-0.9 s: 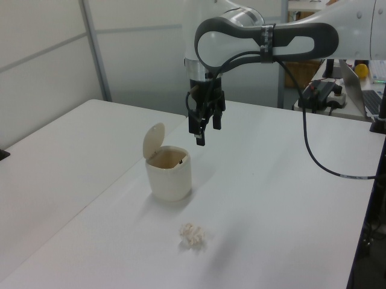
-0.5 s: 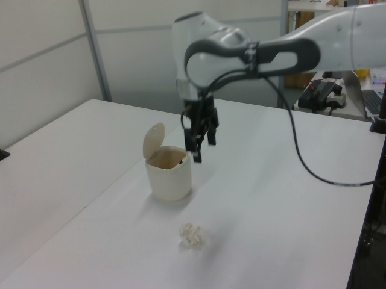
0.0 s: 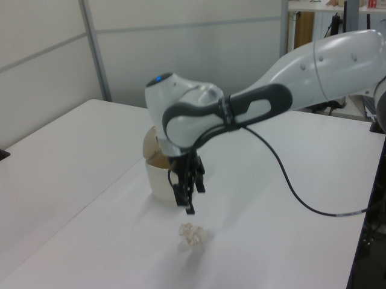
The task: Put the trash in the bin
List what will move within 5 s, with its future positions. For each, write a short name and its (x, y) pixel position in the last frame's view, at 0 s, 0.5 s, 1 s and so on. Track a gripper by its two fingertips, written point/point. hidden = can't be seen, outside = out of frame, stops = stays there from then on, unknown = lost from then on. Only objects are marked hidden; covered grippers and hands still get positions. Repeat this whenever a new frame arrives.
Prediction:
crumpled white paper: (192, 235) (192, 235) (191, 234) (179, 208) (174, 157) (169, 140) hidden hidden hidden hidden hidden
gripper: (201, 193)/(191, 213) (196, 216)/(188, 239) (191, 229)/(187, 240) (180, 204)/(177, 209) (179, 151)/(173, 156) (174, 134)/(167, 139) (176, 130)/(162, 144) (188, 146)/(170, 162) (221, 128)/(204, 145) (231, 118)/(213, 134) (223, 120)/(205, 136)

